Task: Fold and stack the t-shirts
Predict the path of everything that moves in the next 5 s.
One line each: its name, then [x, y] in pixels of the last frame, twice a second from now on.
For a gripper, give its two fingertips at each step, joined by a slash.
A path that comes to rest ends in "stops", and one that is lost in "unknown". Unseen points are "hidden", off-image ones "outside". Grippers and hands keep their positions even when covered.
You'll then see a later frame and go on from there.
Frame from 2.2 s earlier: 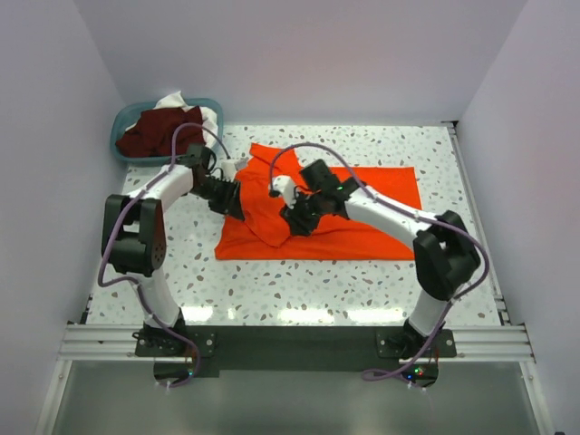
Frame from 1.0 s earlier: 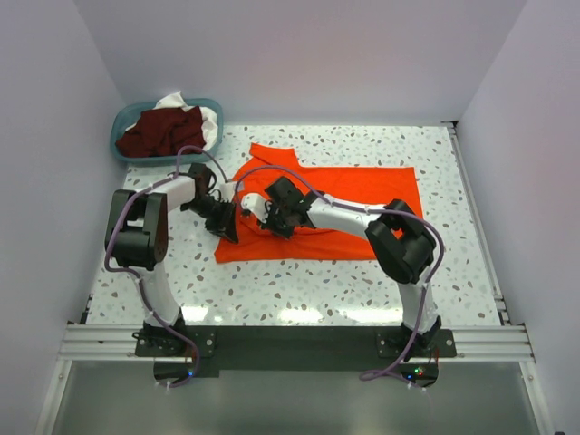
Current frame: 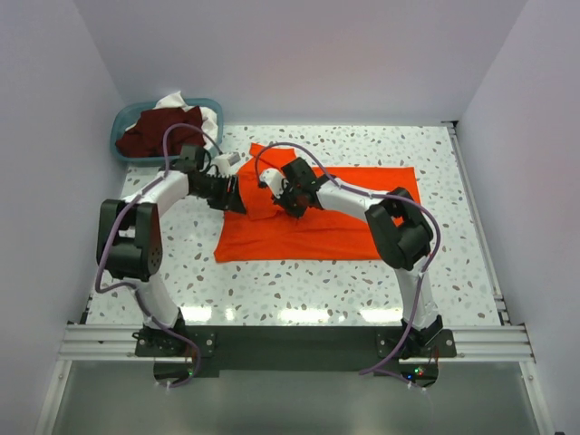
robot's left gripper: [239, 211]/[246, 212] [247, 216]/[254, 216] [254, 212]/[254, 212] [258, 195]/[263, 195] [238, 184]/[244, 184] [235, 234]/[240, 237] [222, 248]/[228, 253] [230, 181]/[240, 189] [233, 167]/[244, 172] [234, 157]/[248, 163] [237, 151]/[252, 157]
robot's right gripper: [289, 213]/[289, 213] [289, 212]/[289, 211] [289, 211]/[289, 211] [293, 213]/[302, 200] [336, 200]/[347, 188] [393, 240]/[400, 235] [402, 259]/[407, 254] [395, 217]/[406, 209] [397, 180]/[407, 176] stops

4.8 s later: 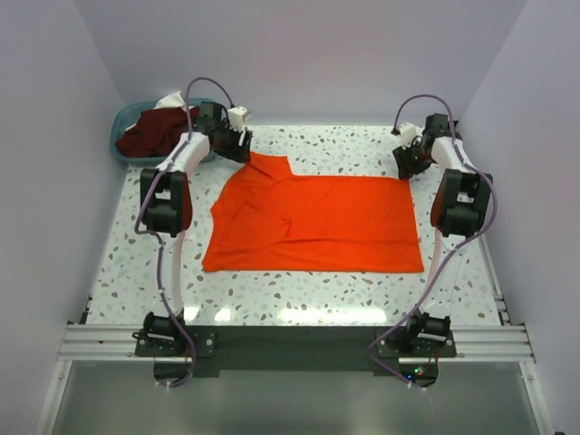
orange t-shirt: [313, 220] [313, 220] [313, 220] [313, 220] [313, 220] [313, 220] [313, 219] [313, 218] [313, 222] [313, 231] [313, 235]
robot's left gripper: [235, 154]/[250, 160] [240, 150]/[255, 156] [247, 153]/[251, 155] [249, 153]/[251, 154] [250, 153]/[251, 154] [252, 153]/[252, 153] [254, 137]/[254, 137] [250, 143]/[250, 143] [243, 152]/[243, 152] [234, 173]/[234, 173] [235, 213]/[235, 213]
robot's right gripper: [400, 178]/[408, 173] [399, 177]/[406, 173] [399, 179]/[404, 176] [400, 177]/[408, 172] [401, 182]/[410, 177] [403, 180]/[403, 180] [401, 184]/[401, 184] [405, 180]/[405, 180] [408, 185]/[408, 185] [410, 194]/[411, 194] [409, 203]/[410, 203]

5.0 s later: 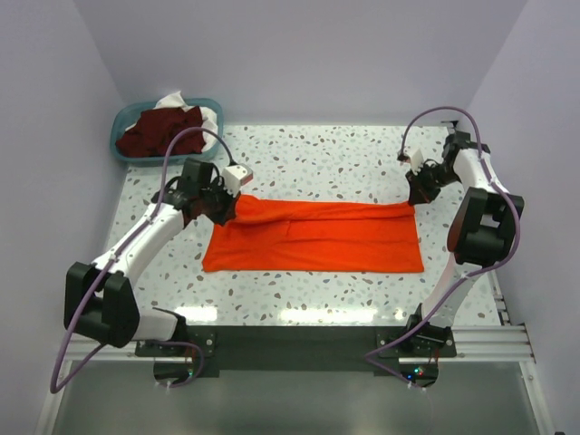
robot's left gripper: [235, 216]/[235, 216] [234, 213]/[234, 213] [234, 229]/[234, 229] [236, 228]/[236, 228] [239, 236]/[239, 236] [236, 239]/[236, 239] [251, 258]/[251, 259] [222, 210]/[231, 219] [213, 211]/[222, 211] [221, 213]/[226, 212] [225, 212]/[225, 212]
robot's right gripper: [409, 203]/[410, 203] [410, 200]/[410, 200] [410, 204]/[410, 203] [412, 202]/[412, 201] [411, 206]/[411, 205] [414, 214]/[416, 210] [411, 212]/[417, 202] [330, 206]/[336, 196] [280, 219]/[286, 209] [274, 222]/[280, 213] [275, 227]/[276, 225]

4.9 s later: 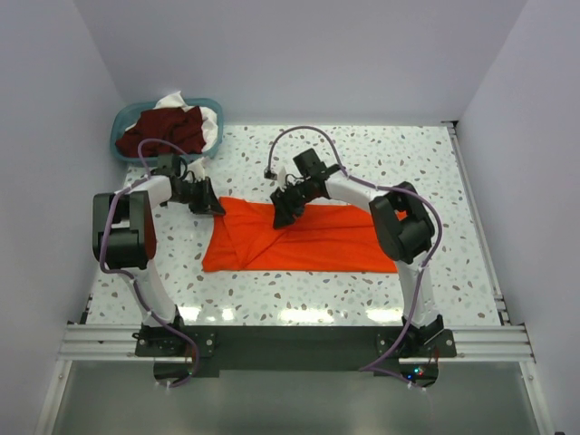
robot's left gripper: [225, 212]/[225, 212] [223, 219]/[223, 219] [218, 221]/[221, 221] [229, 229]/[235, 236] [239, 252]/[243, 264] [247, 254]/[250, 265] [247, 262]/[249, 270] [244, 260]/[247, 270] [246, 266]/[246, 266] [253, 268]/[253, 268] [252, 266]/[252, 266]
robot's right gripper: [274, 228]/[278, 220] [278, 230]/[278, 230] [280, 234]/[280, 234] [281, 236]/[282, 235] [276, 231]/[280, 224] [272, 231]/[276, 225] [272, 231]/[273, 228] [270, 235]/[273, 230] [272, 238]/[272, 237] [276, 236]/[276, 236] [283, 240]/[283, 240]

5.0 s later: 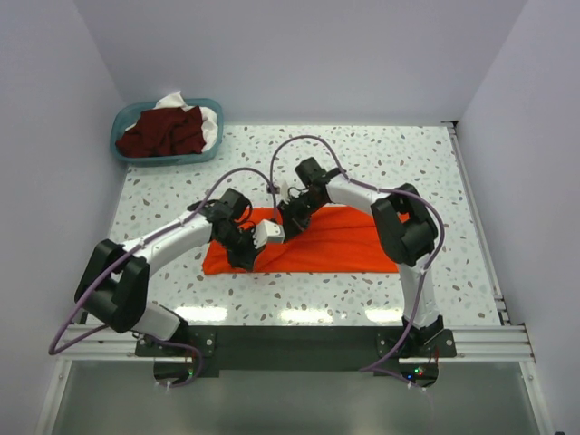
orange t-shirt: [313, 239] [314, 240] [314, 240] [314, 240] [314, 240] [319, 227] [317, 222] stops
robot's left gripper: [252, 269]/[252, 269] [251, 238]/[251, 238] [243, 228]/[243, 228] [239, 217]/[242, 225] [253, 239]/[257, 245] [256, 214]/[260, 218] [263, 193]/[269, 201] [301, 188]/[306, 198] [296, 194]/[298, 200] [294, 197]/[295, 198] [293, 197]/[293, 198]
robot's right gripper: [283, 240]/[283, 240] [287, 231]/[288, 231] [286, 226]/[286, 226] [294, 214]/[301, 209] [362, 215]/[367, 211] [391, 228]/[395, 225] [392, 217]/[395, 214] [394, 226]/[399, 224] [395, 233]/[398, 232] [397, 235]/[400, 233] [401, 222]/[408, 219]

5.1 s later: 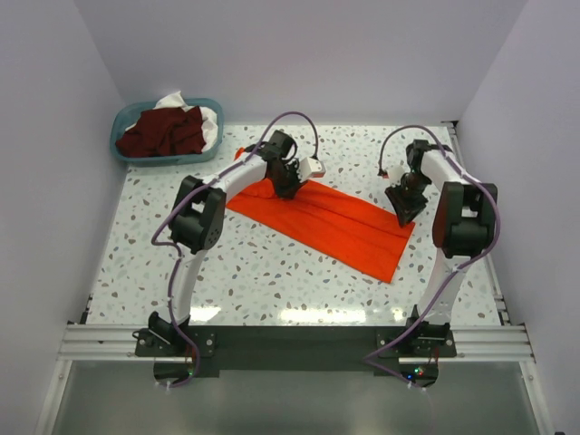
orange t-shirt: [316, 219] [315, 221] [314, 224] [309, 218] [309, 218] [313, 218] [313, 211] [308, 218] [293, 232] [288, 231] [287, 228]
robot's left gripper: [293, 197]/[293, 197] [289, 195]/[289, 195] [282, 198]/[283, 204] [270, 172]/[274, 177] [249, 194]/[254, 196] [269, 161]/[275, 167] [263, 127]/[273, 136] [247, 164]/[257, 170] [246, 176]/[254, 181] [258, 188]/[265, 191] [265, 184]/[272, 185]
robot's right gripper: [401, 225]/[407, 223] [401, 231]/[401, 231] [396, 244]/[398, 242] [390, 223]/[392, 222] [378, 233]/[379, 232] [358, 270]/[360, 268] [348, 256]/[348, 255] [340, 275]/[340, 275] [283, 286]/[284, 284] [305, 190]/[306, 190] [308, 185]/[308, 185]

